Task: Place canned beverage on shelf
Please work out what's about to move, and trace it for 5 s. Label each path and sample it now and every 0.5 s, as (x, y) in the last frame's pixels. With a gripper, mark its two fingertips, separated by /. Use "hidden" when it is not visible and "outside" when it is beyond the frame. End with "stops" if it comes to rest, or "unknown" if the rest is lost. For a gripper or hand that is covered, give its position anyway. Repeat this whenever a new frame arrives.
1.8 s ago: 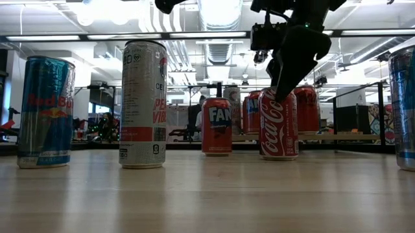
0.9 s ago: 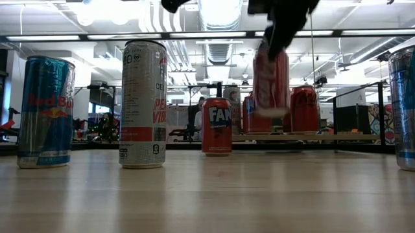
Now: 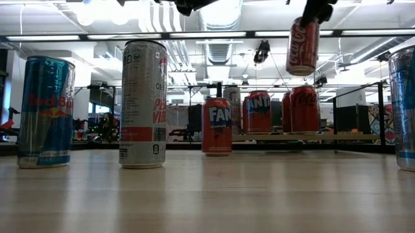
red Coca-Cola can: (303, 47) (324, 54) (333, 58) (342, 72) (347, 95) (348, 107) (345, 109) (342, 110) stops
robot's right gripper: (302, 28)/(302, 37) (320, 36)/(322, 43) (328, 41)/(331, 46) (336, 56)/(340, 59) (339, 79)/(345, 80) (340, 92)/(348, 93) (336, 94)/(343, 94) (332, 97)/(341, 97) (331, 97)/(340, 97) (331, 98)/(340, 97) (321, 83)/(332, 84)

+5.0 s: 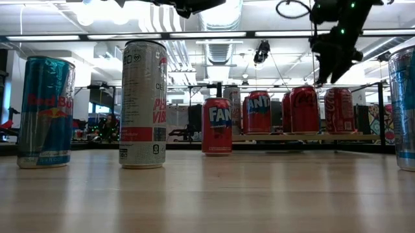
robot's left gripper: (224, 0)/outside outside outside outside outside outside outside outside outside outside outside
robot's right gripper: (321, 83)/(332, 84) (314, 63)/(324, 70) (330, 69)/(340, 75) (341, 80)/(341, 80) (343, 81)/(343, 81) (346, 86)/(346, 86) (352, 89)/(352, 89) (350, 88)/(350, 88) (342, 87)/(342, 87) (349, 87)/(349, 87) (335, 81)/(335, 81)

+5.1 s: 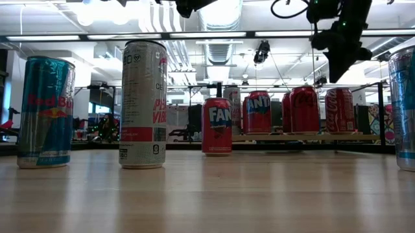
robot's right gripper: (333, 82)/(333, 82) (334, 90)/(334, 90) (345, 90)/(345, 90) (345, 82)/(345, 82) (325, 81)/(325, 81) (326, 86)/(326, 86) (330, 88)/(330, 88) (329, 88)/(329, 88) (341, 88)/(341, 88) (342, 87)/(342, 87) (344, 82)/(344, 82)

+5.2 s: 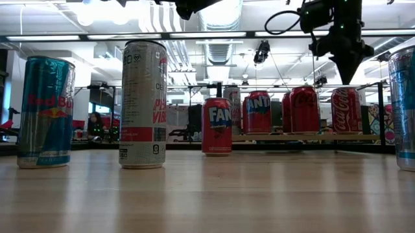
robot's right gripper: (347, 84)/(347, 84) (347, 85)/(347, 85) (350, 87)/(350, 87) (353, 86)/(353, 86) (340, 80)/(340, 80) (333, 84)/(333, 84) (338, 88)/(338, 88) (334, 89)/(334, 89) (337, 90)/(337, 90) (331, 83)/(331, 83) (343, 84)/(343, 84)

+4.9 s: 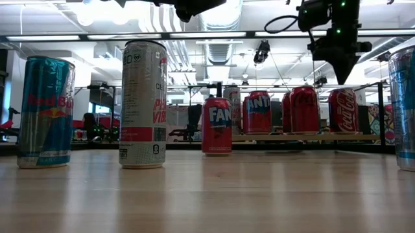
robot's right gripper: (342, 84)/(342, 84) (344, 86)/(344, 86) (348, 88)/(348, 88) (341, 83)/(341, 83) (325, 76)/(325, 76) (339, 72)/(340, 72) (344, 80)/(344, 80) (344, 86)/(344, 86) (345, 88)/(345, 88) (347, 88)/(347, 88) (349, 89)/(349, 89)

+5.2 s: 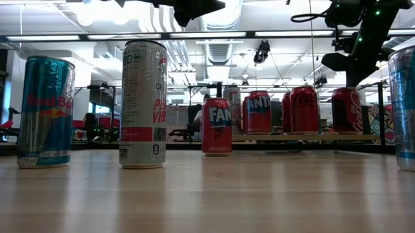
robot's left gripper: (223, 4)/outside (223, 4)/outside (223, 4)/outside (223, 5)/outside (223, 5)/outside (222, 11)/(224, 1) (222, 12)/(223, 3) (222, 13)/(223, 4) stops
robot's right gripper: (350, 89)/(350, 89) (342, 82)/(342, 82) (333, 85)/(333, 85) (334, 94)/(334, 94) (331, 87)/(331, 87) (311, 69)/(311, 69) (297, 66)/(297, 66) (303, 59)/(303, 59) (320, 50)/(320, 50) (359, 17)/(359, 18) outside

